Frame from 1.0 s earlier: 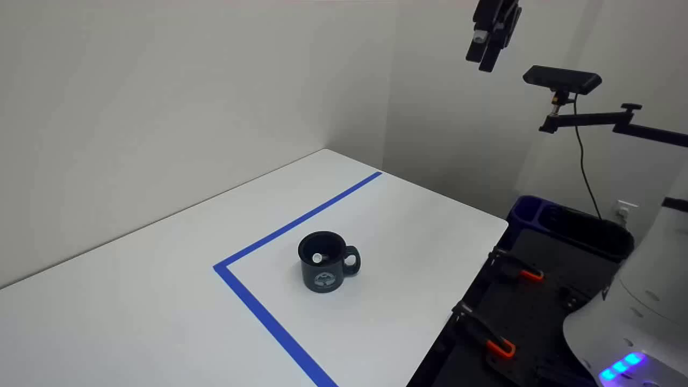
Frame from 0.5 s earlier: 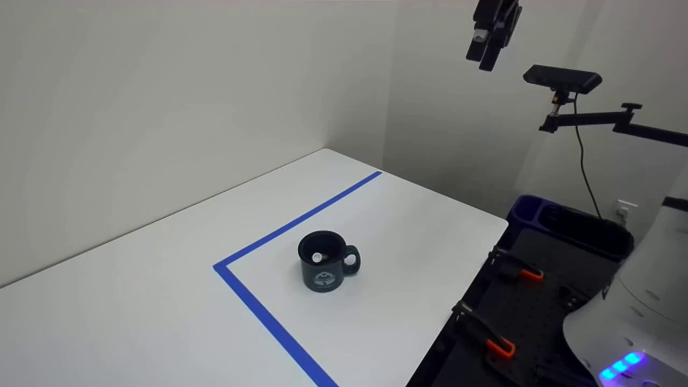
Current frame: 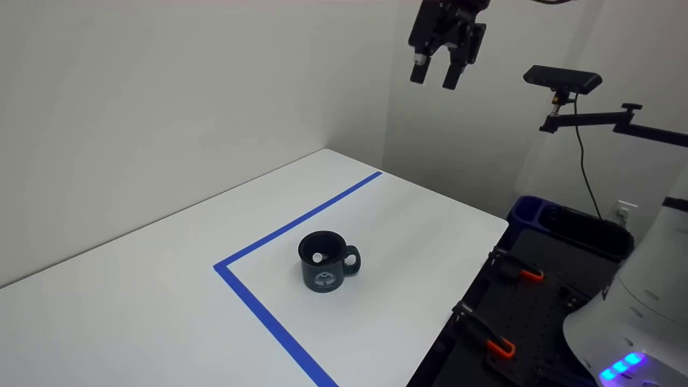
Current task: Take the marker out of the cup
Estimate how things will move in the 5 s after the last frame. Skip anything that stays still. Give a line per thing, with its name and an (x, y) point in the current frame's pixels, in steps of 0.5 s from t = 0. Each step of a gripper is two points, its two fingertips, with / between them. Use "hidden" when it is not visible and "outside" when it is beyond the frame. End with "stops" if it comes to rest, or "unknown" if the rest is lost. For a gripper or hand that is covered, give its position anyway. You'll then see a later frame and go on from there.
gripper: (444, 88)/(416, 83) (413, 147)/(373, 151) (378, 189)/(336, 190) (351, 209)/(309, 209) (342, 226)/(302, 225) (347, 232)/(308, 232) (345, 244)/(312, 245) (338, 245)/(315, 246) (338, 234)/(310, 235) (332, 236)/(304, 238) (330, 243)/(300, 246)

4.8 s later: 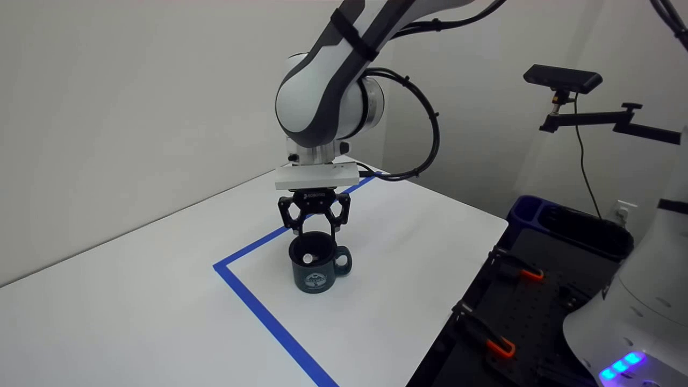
white marker with red cap: (312, 260) (312, 260) (312, 260) (312, 260) (313, 259) (305, 235) (308, 211) (318, 195) (339, 211) (348, 231) (345, 233)
gripper: (331, 241)/(303, 244) (326, 246)/(298, 248) (328, 252)/(301, 255) (324, 258)/(307, 260) (319, 259)/(310, 260) (310, 245)/(301, 245) (308, 221)/(298, 222) (326, 204)/(317, 204) (344, 210)/(337, 209) (349, 234)/(343, 233) (341, 236)/(334, 233)

